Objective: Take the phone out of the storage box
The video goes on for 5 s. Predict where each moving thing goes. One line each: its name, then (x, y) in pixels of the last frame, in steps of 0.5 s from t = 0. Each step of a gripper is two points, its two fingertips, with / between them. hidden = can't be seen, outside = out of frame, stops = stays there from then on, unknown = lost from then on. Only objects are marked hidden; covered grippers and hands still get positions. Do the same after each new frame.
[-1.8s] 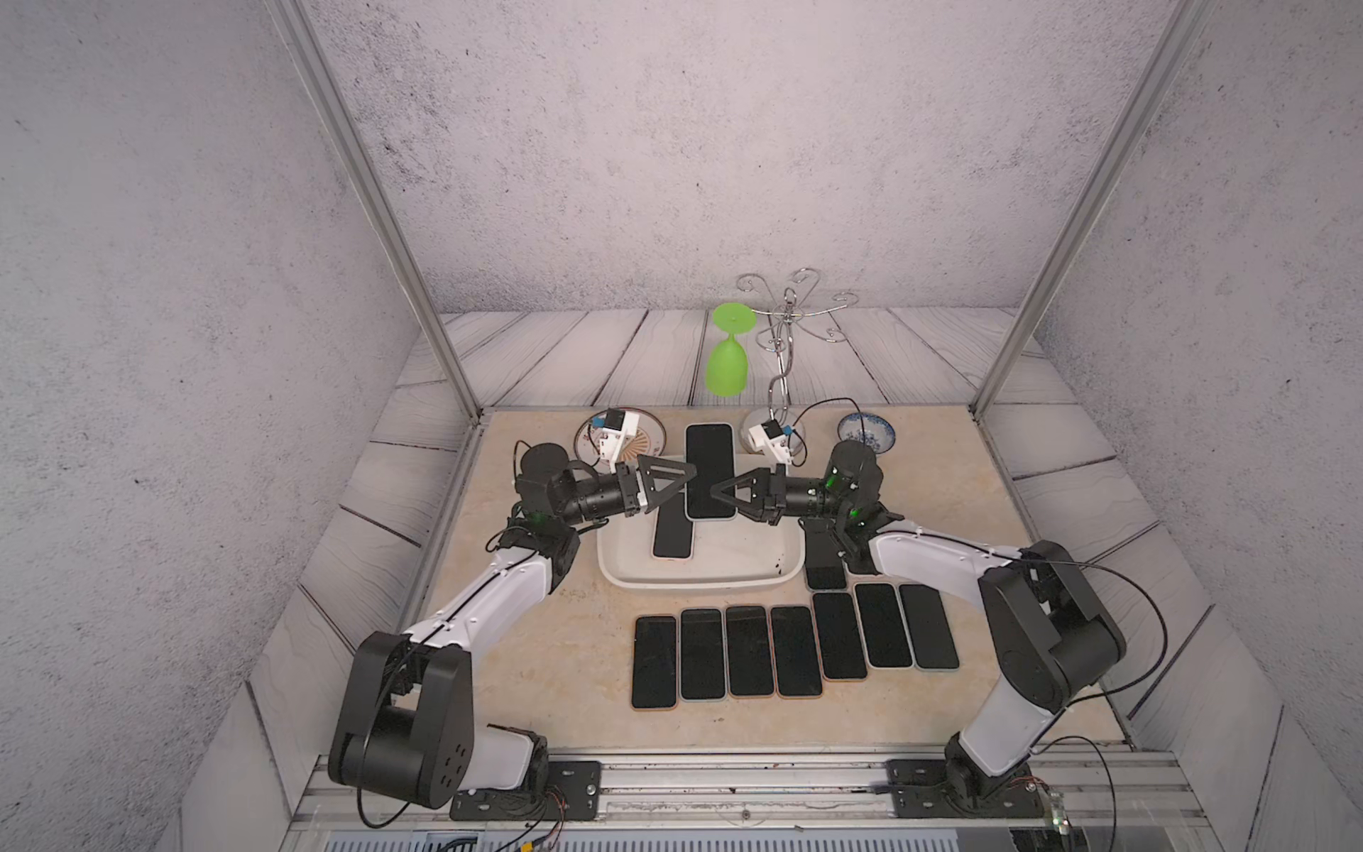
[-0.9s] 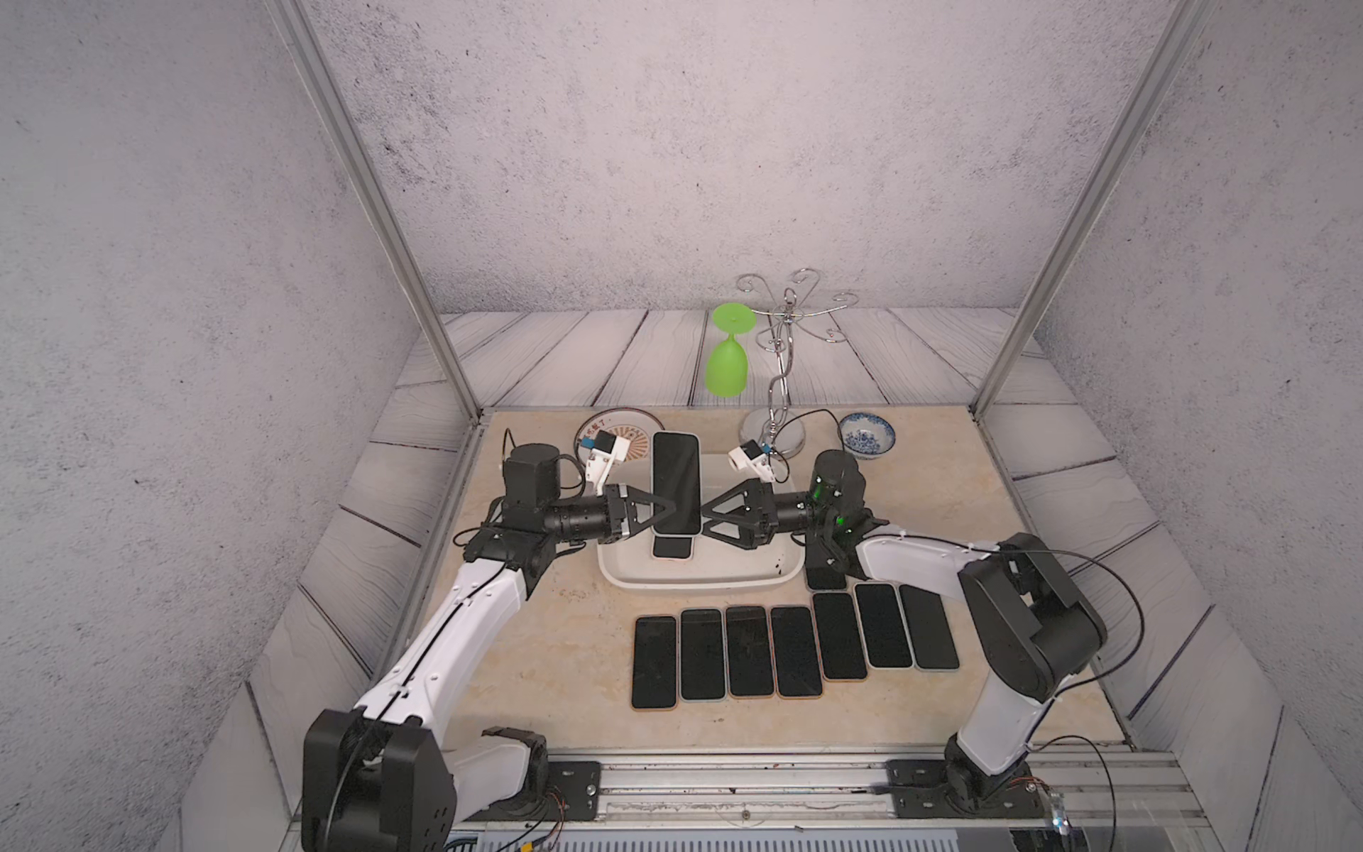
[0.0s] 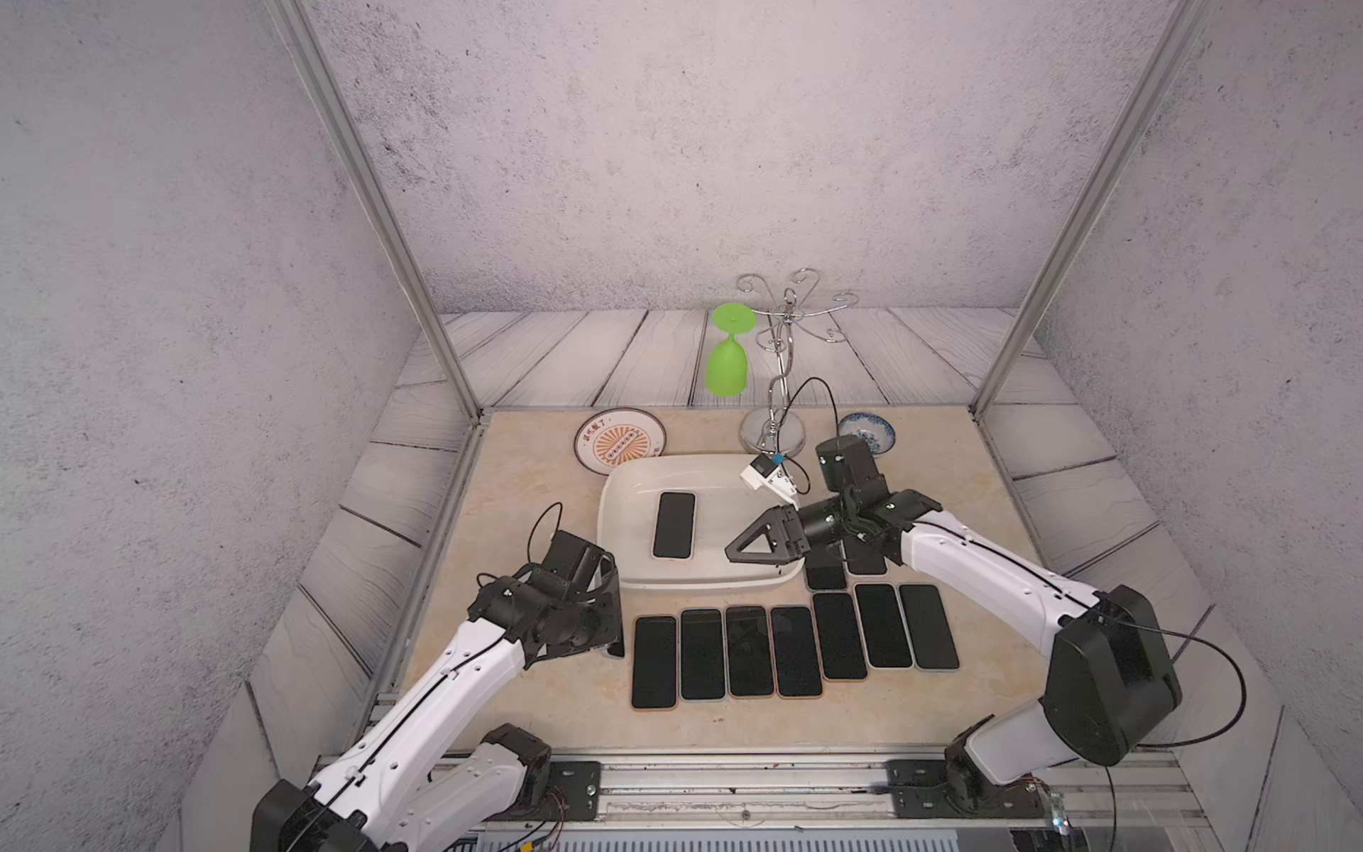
black smartphone: (611, 609) (611, 635) (615, 652) stops
robot's left gripper: (606, 633)/(612, 632) (604, 666)/(610, 664) (614, 677)/(621, 676) (575, 691)/(615, 679) (550, 655)/(559, 650) (569, 658)/(570, 658) (563, 650)/(585, 640) (535, 586)/(586, 563) (551, 516)/(604, 501) (545, 521)/(598, 507) (539, 542)/(593, 530)
robot's right gripper: (727, 552)/(731, 557) (729, 553)/(731, 557) (729, 553)/(731, 558) (726, 554)/(730, 561) (725, 555)/(730, 562) (724, 559)/(730, 566) (717, 571)/(730, 583) (694, 527)/(732, 526) (659, 521)/(704, 519) (642, 517)/(688, 514) (655, 515)/(693, 510)

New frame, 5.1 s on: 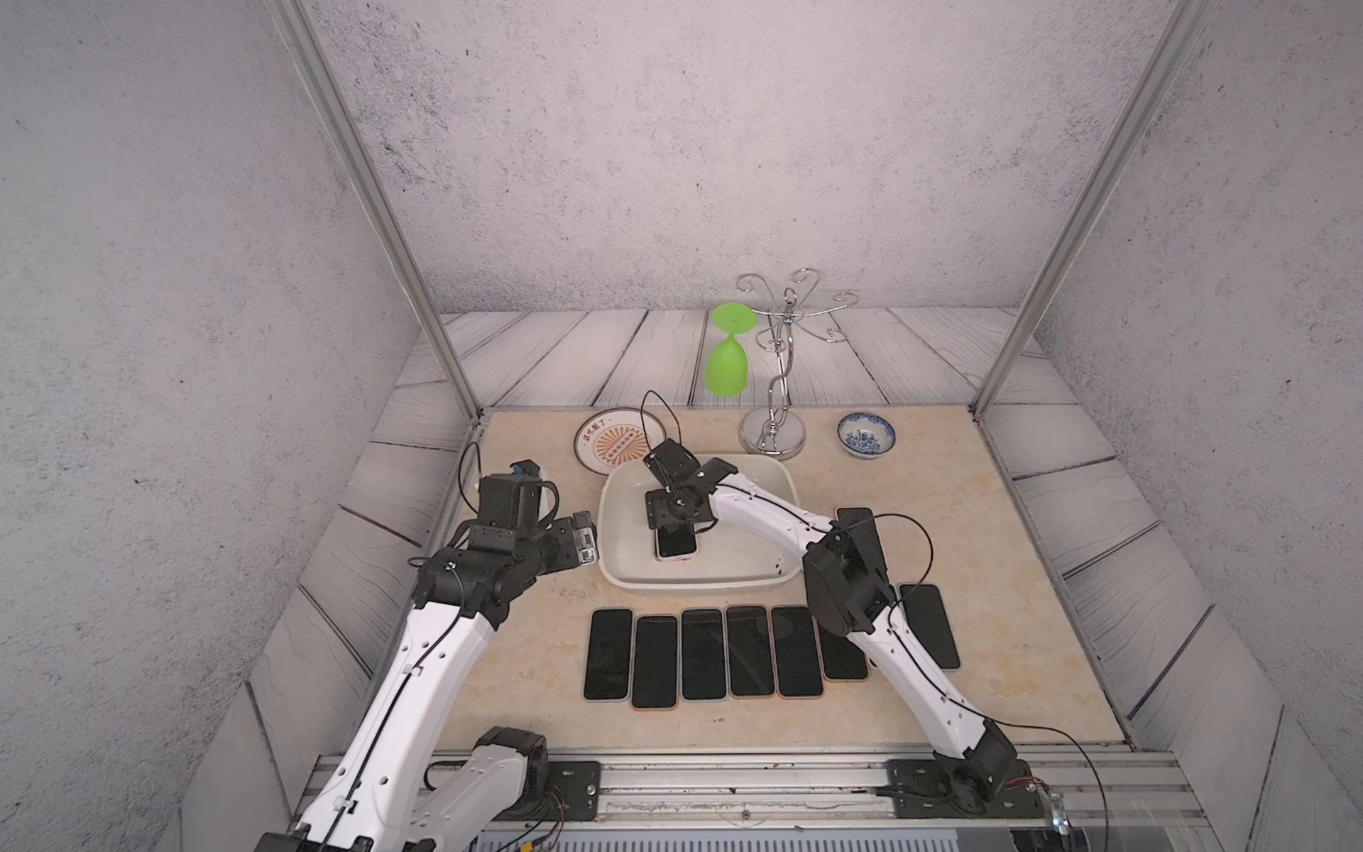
black smartphone with pale edge: (673, 524) (699, 528) (724, 518) (718, 507) (712, 506) (673, 518) (610, 560) (585, 610) (573, 646) stops
black smartphone: (673, 528) (691, 531) (703, 532) stops
robot's left gripper: (539, 544)/(593, 531) (551, 547)/(602, 535) (611, 554)/(646, 540) (682, 538)/(712, 528) (698, 515)/(713, 509) (688, 516)/(693, 514) (591, 570)/(599, 569) (564, 623)/(572, 621) (562, 648)/(571, 645) stops
robot's right gripper: (657, 515)/(695, 510) (690, 520)/(728, 513) (704, 509)/(742, 508) (694, 482)/(728, 488) (688, 490)/(720, 498) (683, 485)/(720, 496) (709, 475)/(742, 485) (704, 489)/(732, 500) (704, 494)/(730, 505) stops

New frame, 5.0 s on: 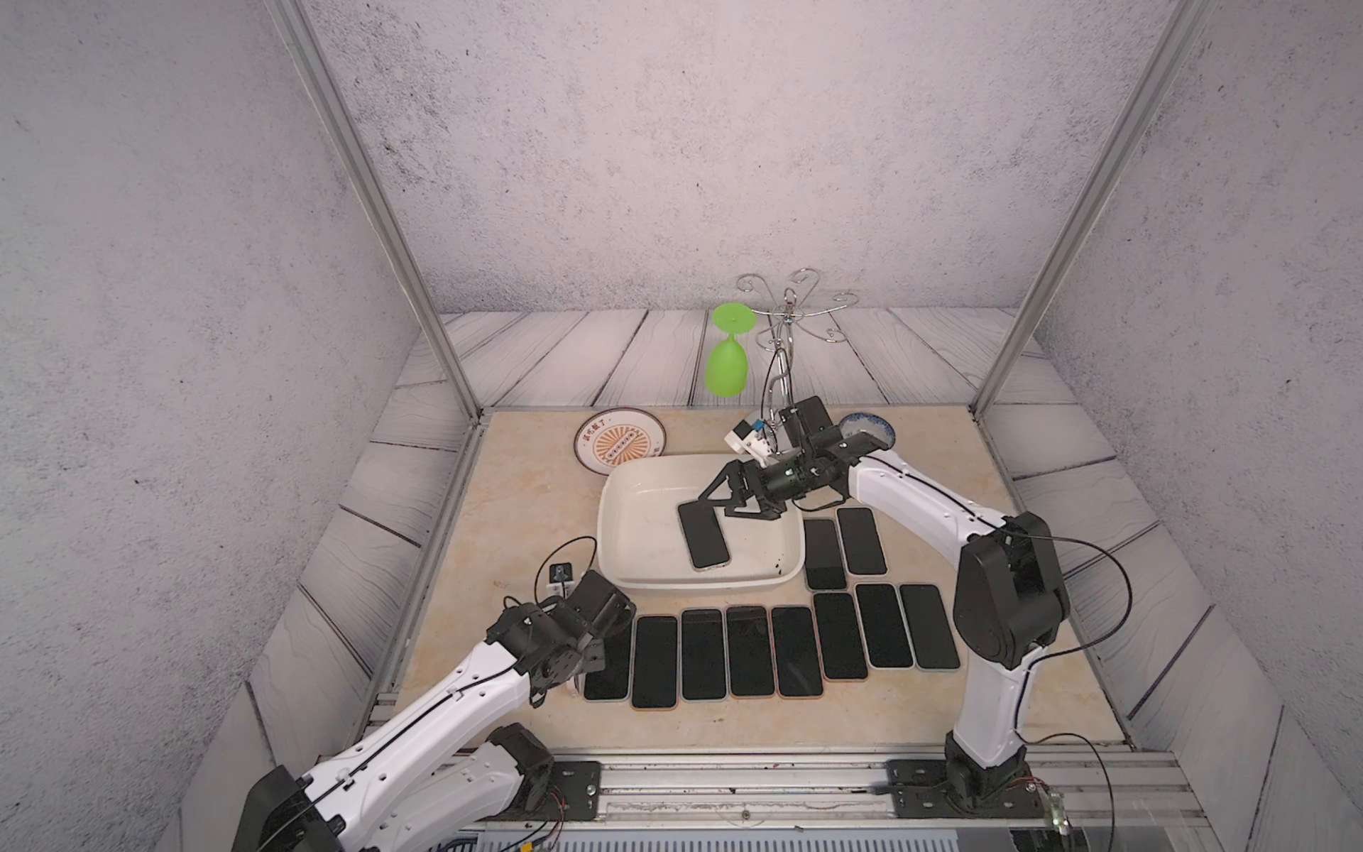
robot's left gripper: (565, 648)/(573, 646) (525, 654)/(566, 643) (496, 653)/(507, 643) (533, 658)/(533, 657) (561, 642)/(561, 641) (507, 675)/(540, 632) (479, 692)/(507, 648) (510, 668)/(525, 637) (533, 652)/(542, 624) (529, 674)/(546, 626) (571, 551)/(600, 521)
robot's right gripper: (699, 502)/(725, 513) (698, 506)/(724, 517) (695, 511)/(722, 522) (696, 514)/(722, 524) (694, 523)/(722, 534) (692, 528)/(720, 538) (693, 533)/(721, 541) (698, 529)/(735, 531) (698, 523)/(739, 521) (694, 513)/(735, 509) (696, 500)/(733, 508)

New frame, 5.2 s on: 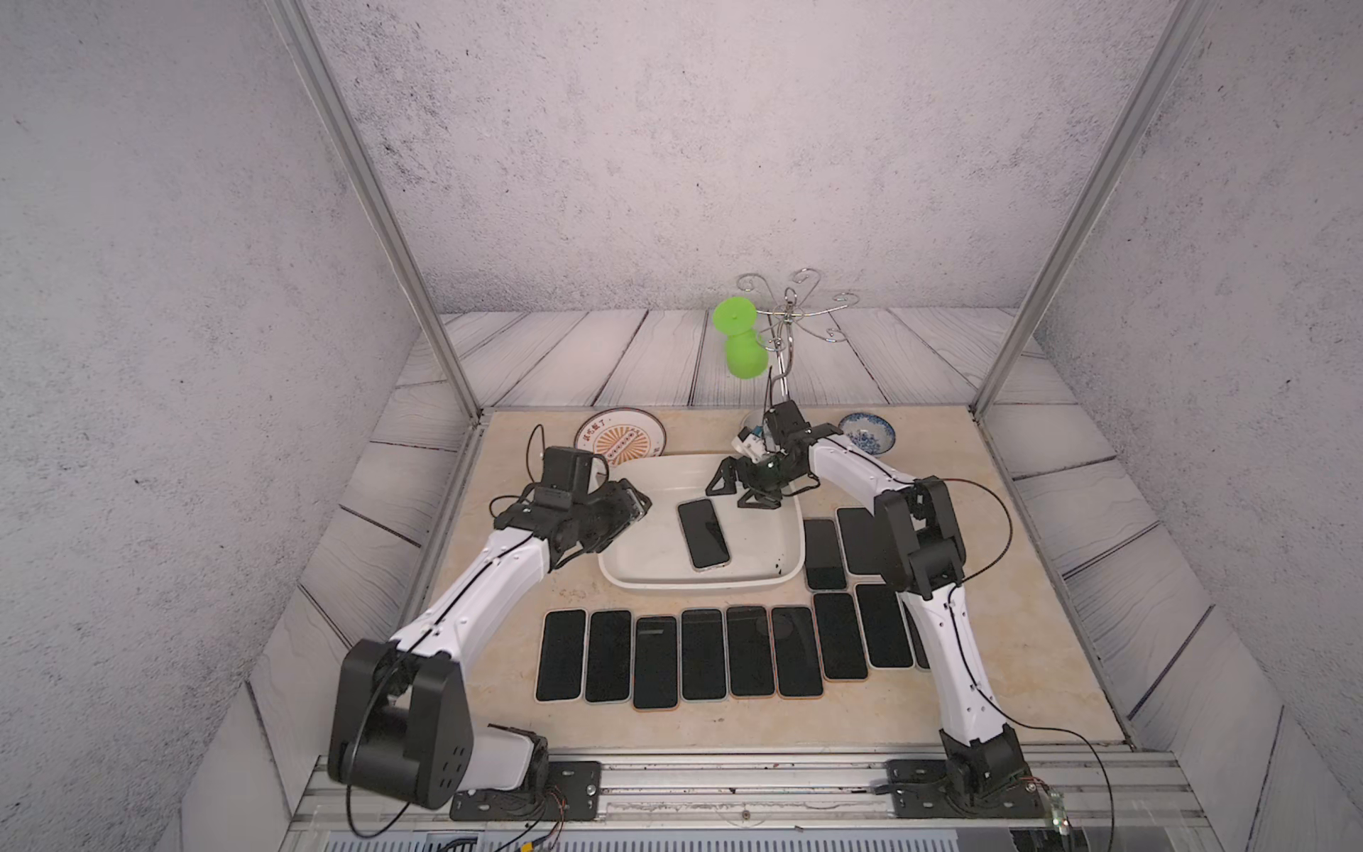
robot's left gripper: (623, 524)/(649, 502) (651, 544)/(678, 519) (628, 506)/(662, 481) (611, 522)/(646, 497) (602, 531)/(636, 505) (599, 537)/(633, 511) (599, 542)/(633, 516) (597, 547)/(631, 522) (592, 560)/(625, 534) stops
robot's right gripper: (705, 495)/(737, 508) (706, 508)/(739, 517) (682, 538)/(726, 529) (681, 525)/(725, 511) (679, 525)/(722, 512) (674, 525)/(718, 513) (664, 522)/(707, 512) (662, 528)/(704, 510) (663, 545)/(703, 515) (668, 542)/(705, 509) (673, 536)/(715, 510)

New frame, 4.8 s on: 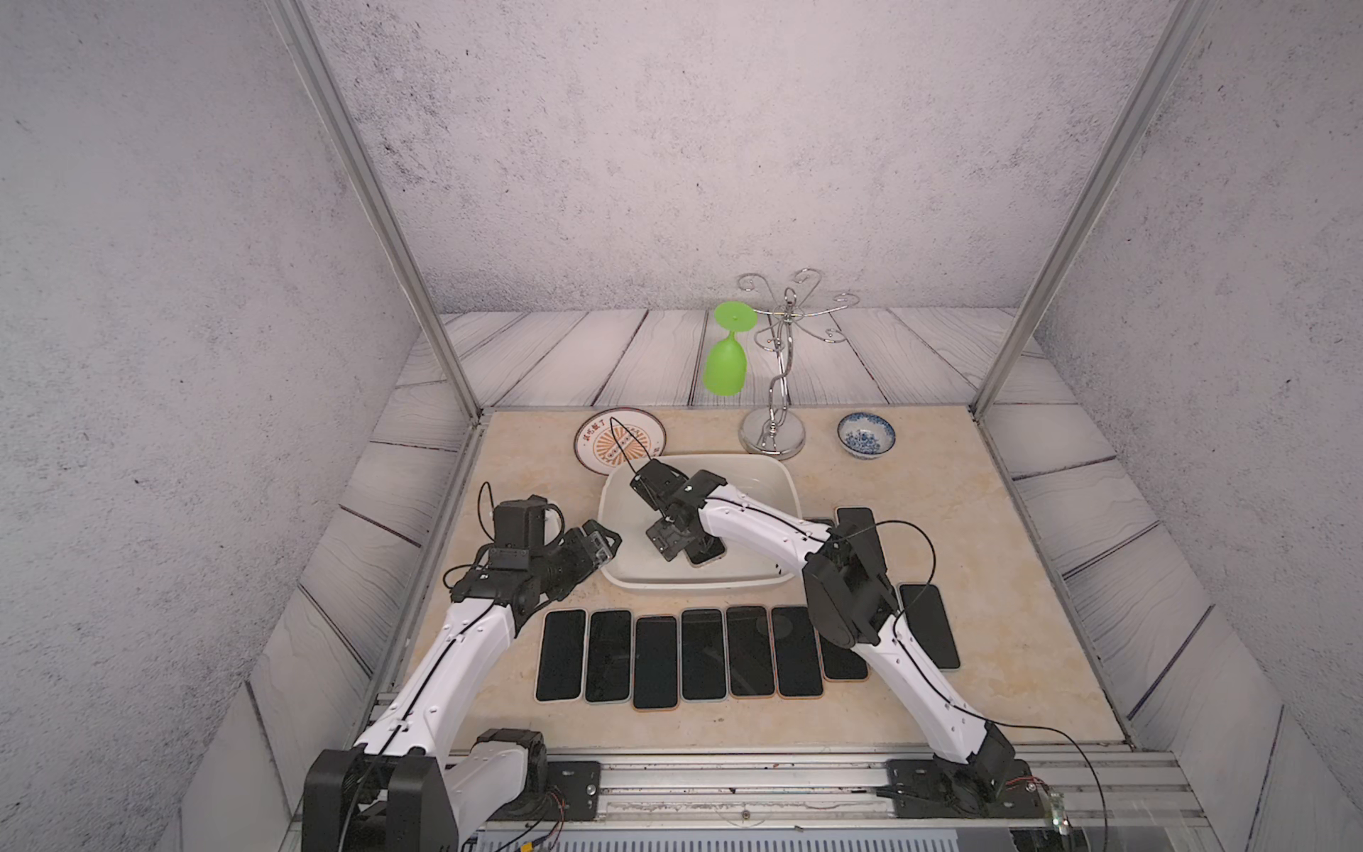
black smartphone: (694, 530) (694, 530) (699, 530) (708, 532) (707, 508) (705, 518) (709, 518) (593, 506) (572, 527) (574, 561) (579, 569)
robot's left gripper: (586, 566)/(618, 538) (584, 568)/(616, 541) (582, 569)/(615, 541) (600, 551)/(628, 526) (651, 532)/(679, 519) (679, 530)/(708, 520) (705, 511)/(709, 510) (564, 500)/(570, 498) (558, 531)/(564, 529) (573, 561)/(578, 560) (575, 566)/(580, 565)
robot's right gripper: (671, 540)/(710, 509) (665, 530)/(707, 510) (673, 523)/(706, 508) (678, 522)/(712, 511) (679, 485)/(715, 480) (676, 494)/(712, 492) (688, 489)/(722, 495) (715, 479)/(752, 482) (720, 514)/(756, 515) stops

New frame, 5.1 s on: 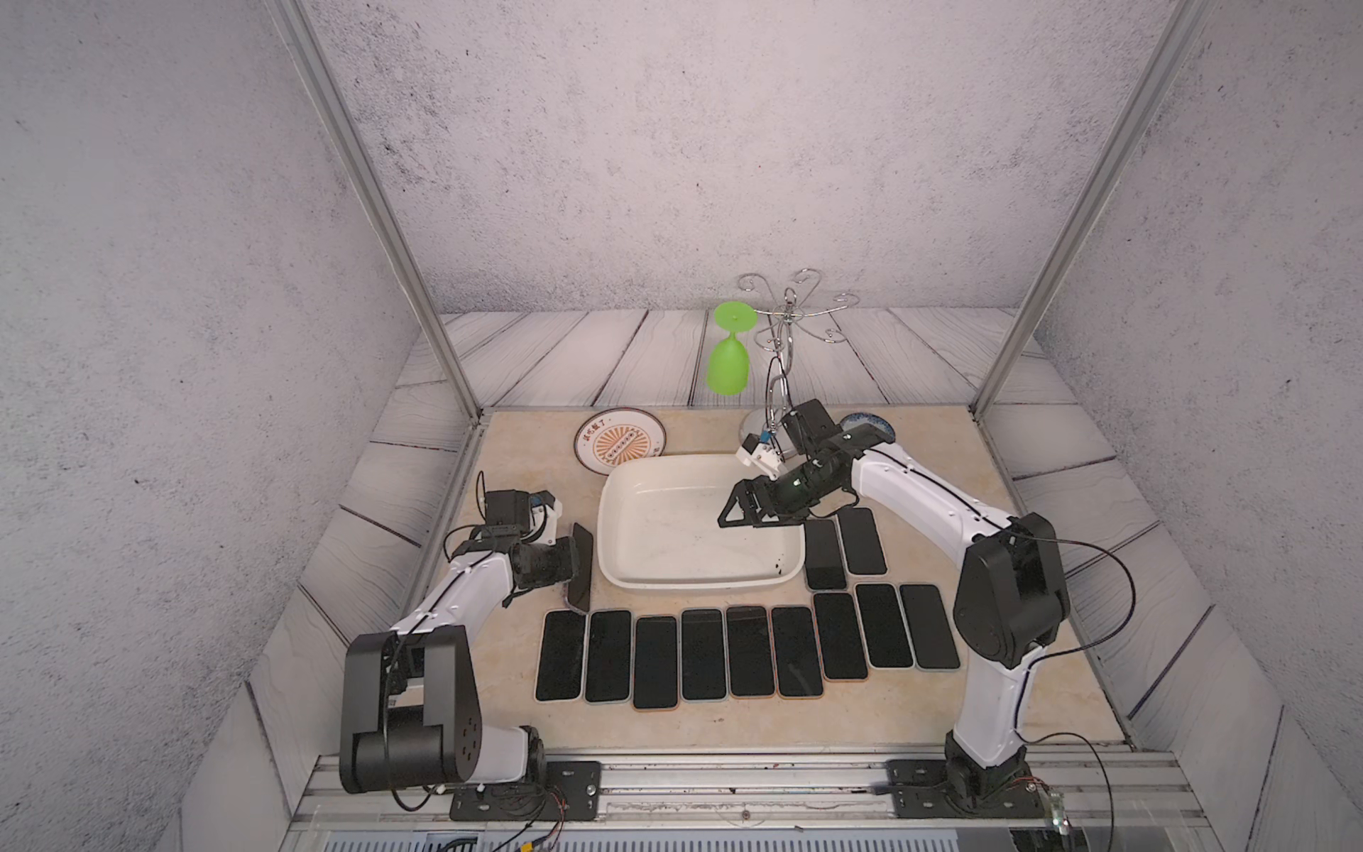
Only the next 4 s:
robot's left gripper: (575, 564)/(581, 562) (578, 555)/(583, 554) (564, 563)/(585, 559) (546, 556)/(580, 547) (503, 493)/(556, 478) (489, 568)/(542, 548) (510, 539)/(562, 529) stops
robot's right gripper: (720, 523)/(755, 524) (720, 525)/(755, 526) (720, 525)/(753, 527) (722, 536)/(756, 539) (754, 525)/(797, 518) (917, 546)/(977, 558) (908, 510)/(964, 520) (902, 511)/(957, 520) (904, 523)/(959, 532)

